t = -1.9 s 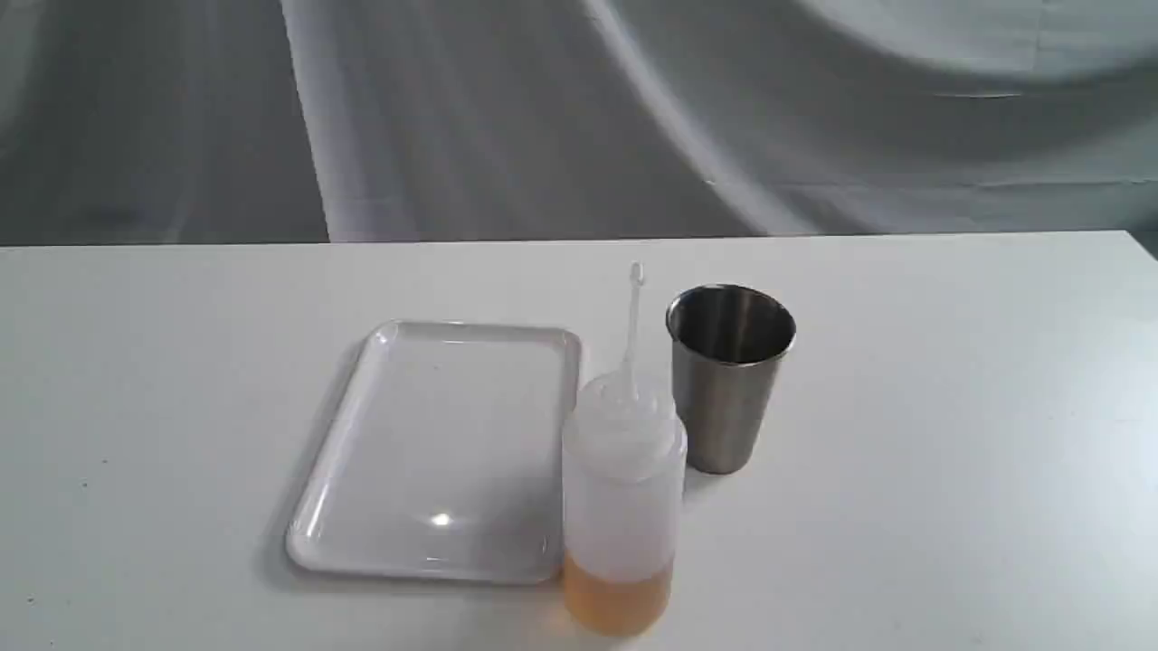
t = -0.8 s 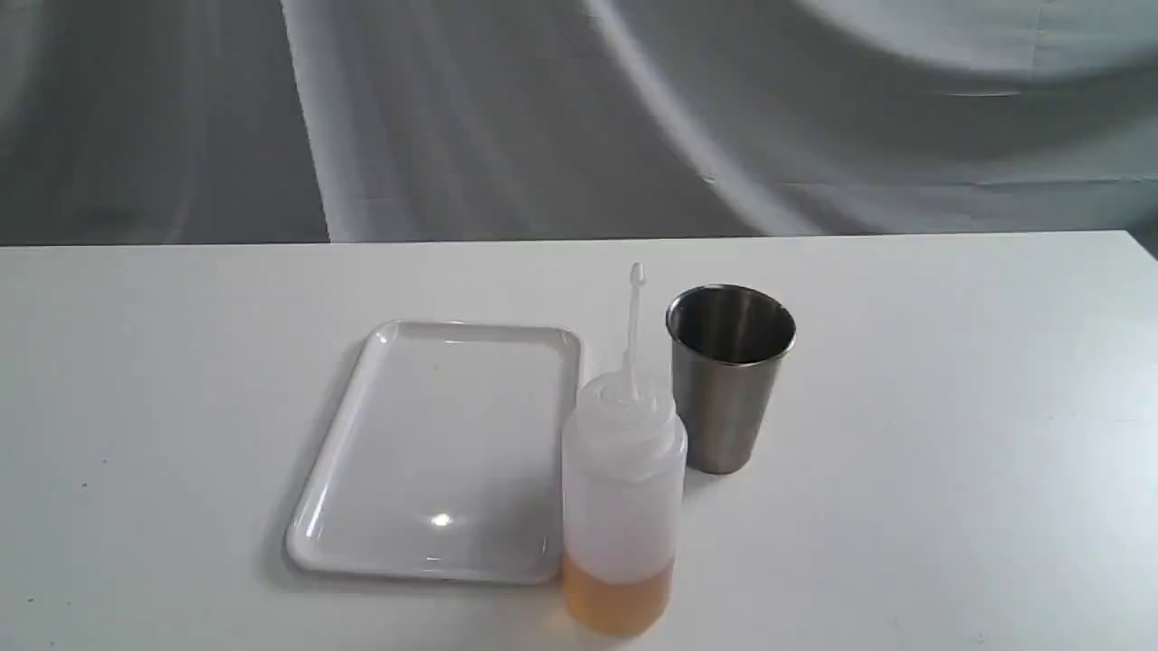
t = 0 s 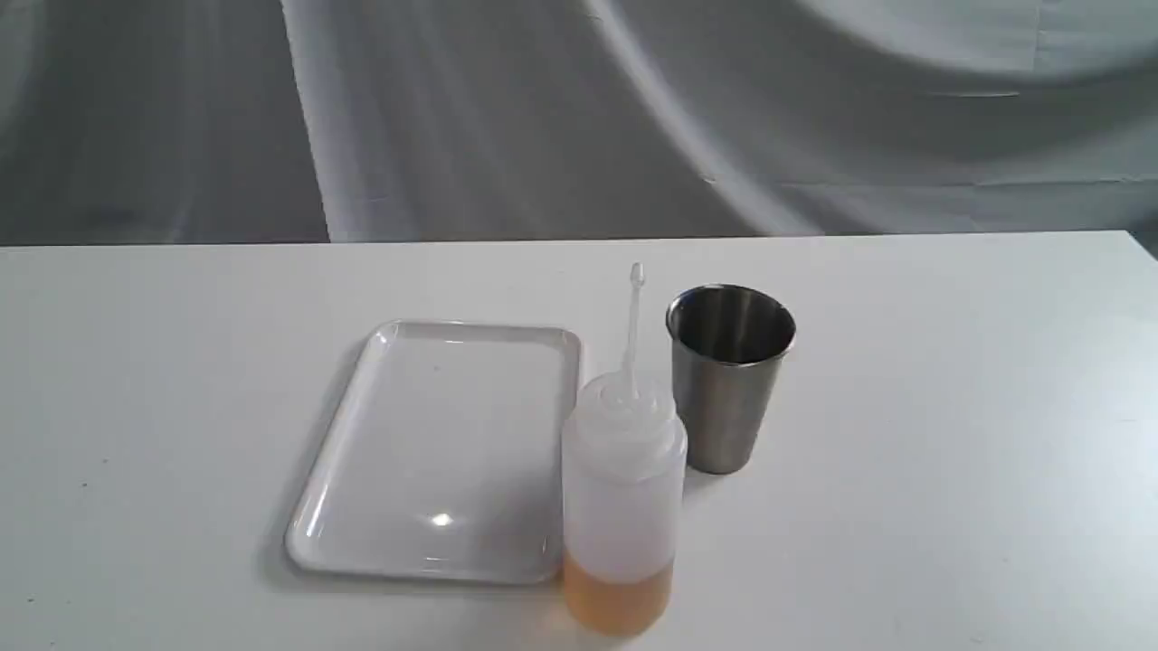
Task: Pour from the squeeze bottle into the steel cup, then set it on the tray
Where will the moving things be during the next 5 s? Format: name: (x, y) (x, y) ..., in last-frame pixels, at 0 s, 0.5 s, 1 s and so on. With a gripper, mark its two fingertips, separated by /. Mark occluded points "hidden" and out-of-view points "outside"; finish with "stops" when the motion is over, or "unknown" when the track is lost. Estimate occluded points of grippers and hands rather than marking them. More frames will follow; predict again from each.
robot's right gripper: outside outside outside outside outside outside outside outside (988, 120)/(988, 120) (887, 177)/(887, 177) (852, 237)/(852, 237)

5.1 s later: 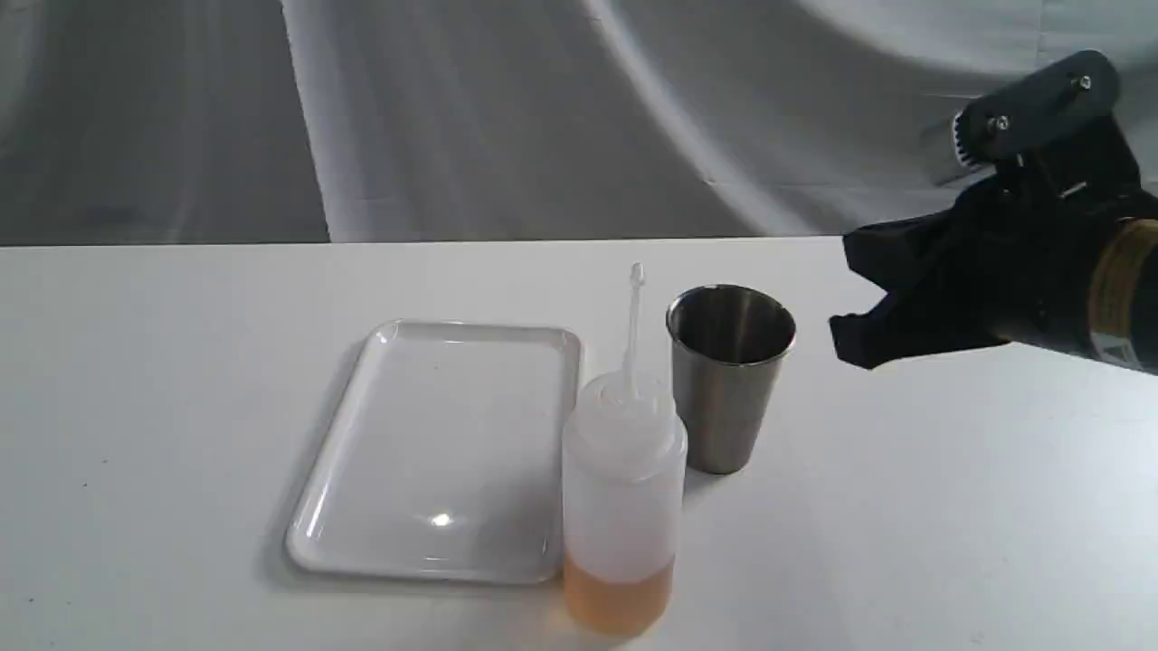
robot's right gripper: (854, 249)/(854, 249) (763, 419)/(763, 419) (799, 410)/(799, 410) (759, 521)/(759, 521) (772, 532)/(787, 486) (754, 562)/(786, 451) (746, 581)/(778, 464) (732, 595)/(755, 458) (684, 589)/(709, 457) (659, 595)/(686, 467) (635, 591)/(664, 461)

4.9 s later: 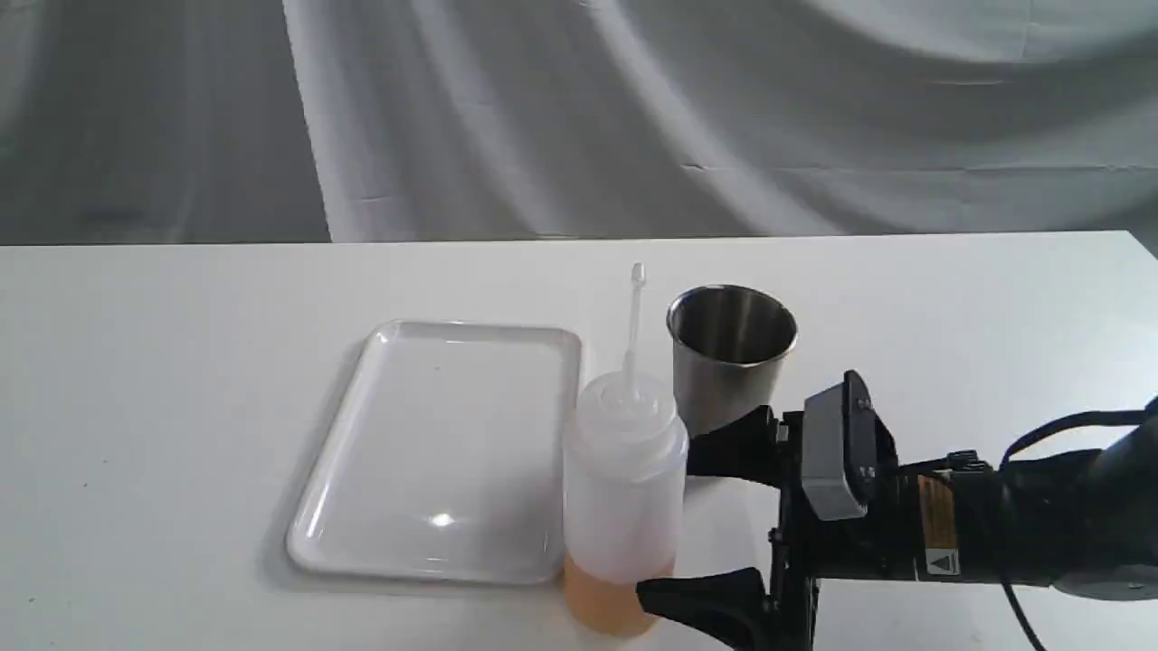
translucent squeeze bottle with amber liquid: (622, 499) (622, 499) (622, 499) (618, 497) (614, 495) (611, 493) (615, 469) (647, 354) (680, 239) (843, 99) (927, 95)
robot's right gripper: (643, 592)/(671, 462) (600, 570)/(630, 441) (579, 583)/(611, 454) (554, 576)/(588, 447) (540, 562)/(577, 443) (546, 541)/(572, 457) (544, 542)/(566, 452) (551, 504)/(574, 402) (572, 318)/(616, 199) (744, 146)/(838, 67) (853, 124)/(960, 42)

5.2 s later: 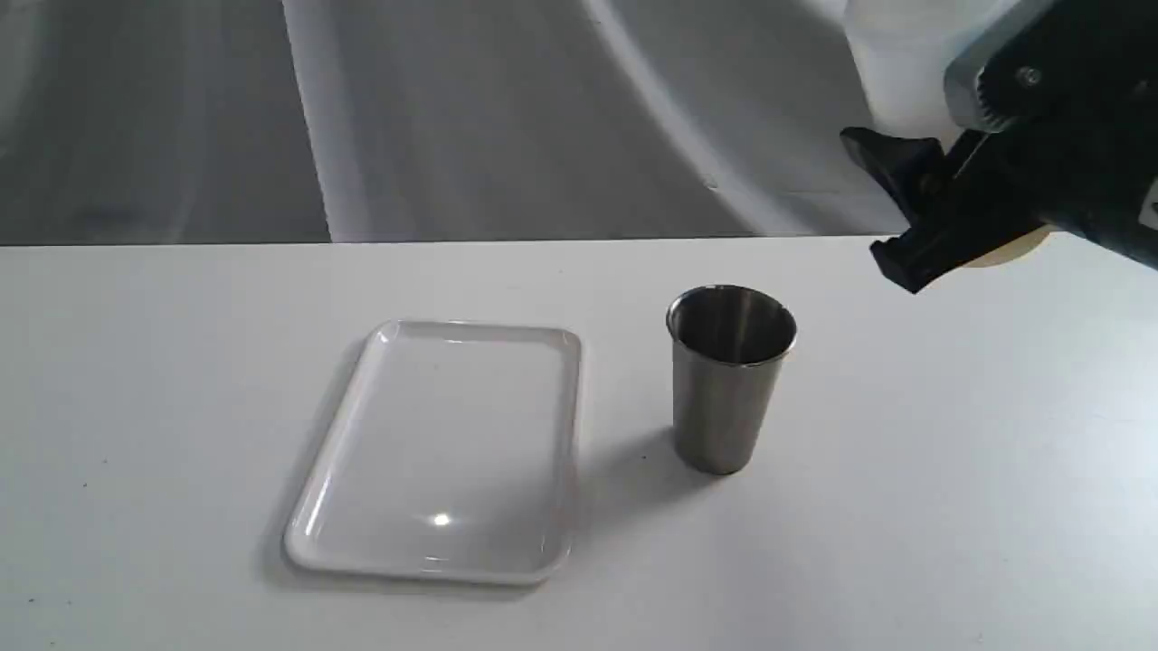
translucent squeeze bottle with amber liquid: (955, 94) (966, 111) (964, 136) (969, 162) (972, 159) (968, 169) (957, 181) (944, 189) (932, 195) (936, 189) (941, 183)
robot's right gripper: (863, 140)/(967, 52) (881, 141)/(969, 56) (916, 195)/(976, 100) (943, 206)/(982, 104) (943, 206)/(982, 104) (943, 216)/(973, 113) (947, 217)/(954, 116) (954, 231)/(940, 135) (940, 227)/(914, 134) (952, 212)/(910, 126) (954, 211)/(907, 128)

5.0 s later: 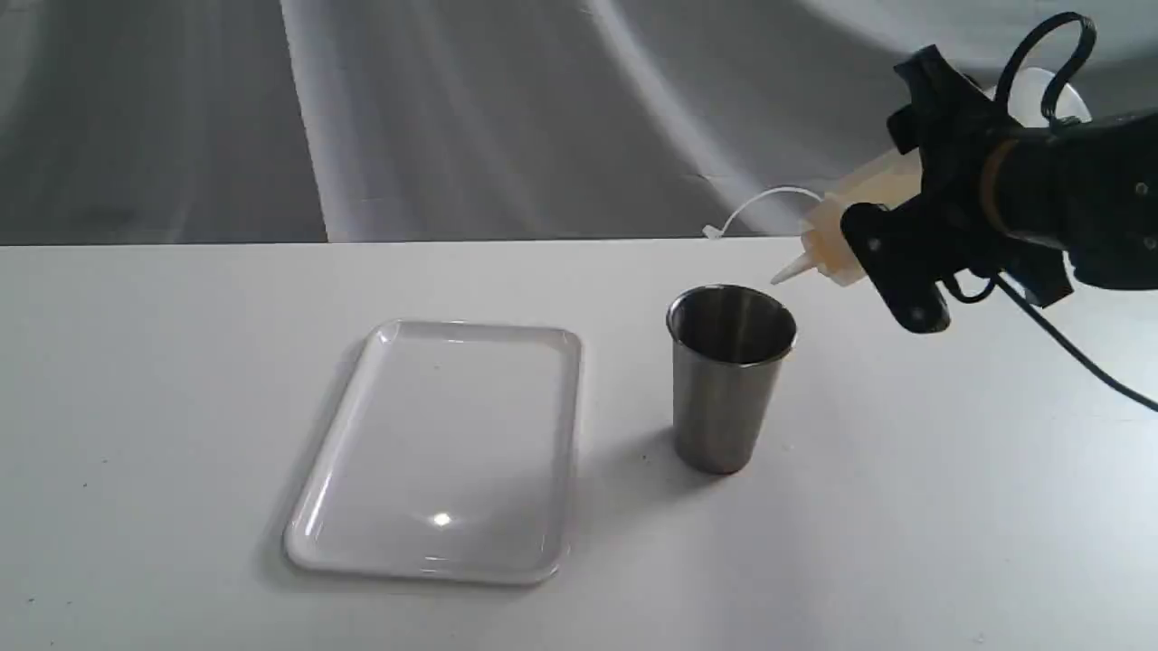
translucent squeeze bottle with amber liquid: (941, 183) (941, 183) (929, 184) (932, 175) (952, 151) (972, 126) (991, 101) (952, 44) (894, 5) (775, 2) (603, 41)
robot's right gripper: (955, 211)/(907, 128) (954, 211)/(907, 128) (929, 220)/(915, 124) (911, 221)/(938, 124) (893, 218)/(960, 139) (886, 191)/(981, 145) (912, 128)/(1020, 88) (889, 21)/outside outside outside (495, 8)/outside

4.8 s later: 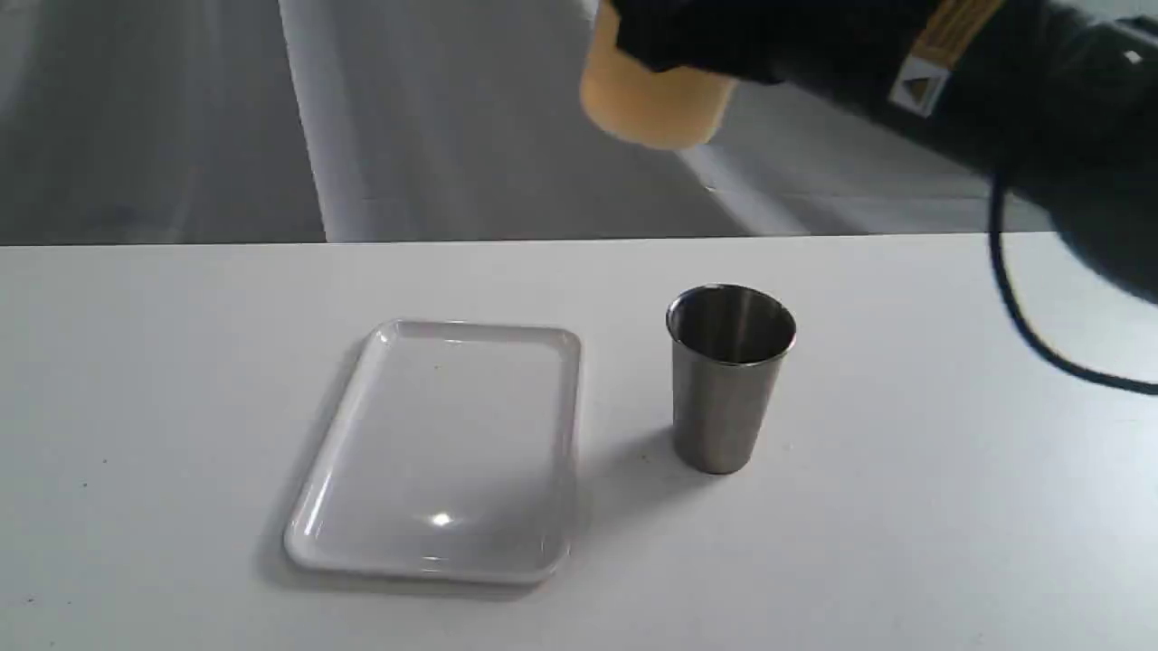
translucent squeeze bottle with amber liquid: (673, 5) (515, 96) (441, 188) (419, 254) (394, 293) (389, 311) (398, 332) (407, 358) (415, 365) (421, 381) (423, 387)
robot's right gripper: outside (403, 109)/(510, 56) (360, 229)/(457, 169) (349, 299)/(438, 239) (323, 313)/(405, 255) (325, 330)/(406, 275) (333, 345)/(413, 291) (348, 381)/(424, 327) (359, 382)/(436, 331) (367, 400)/(442, 350) (368, 402)/(443, 353)

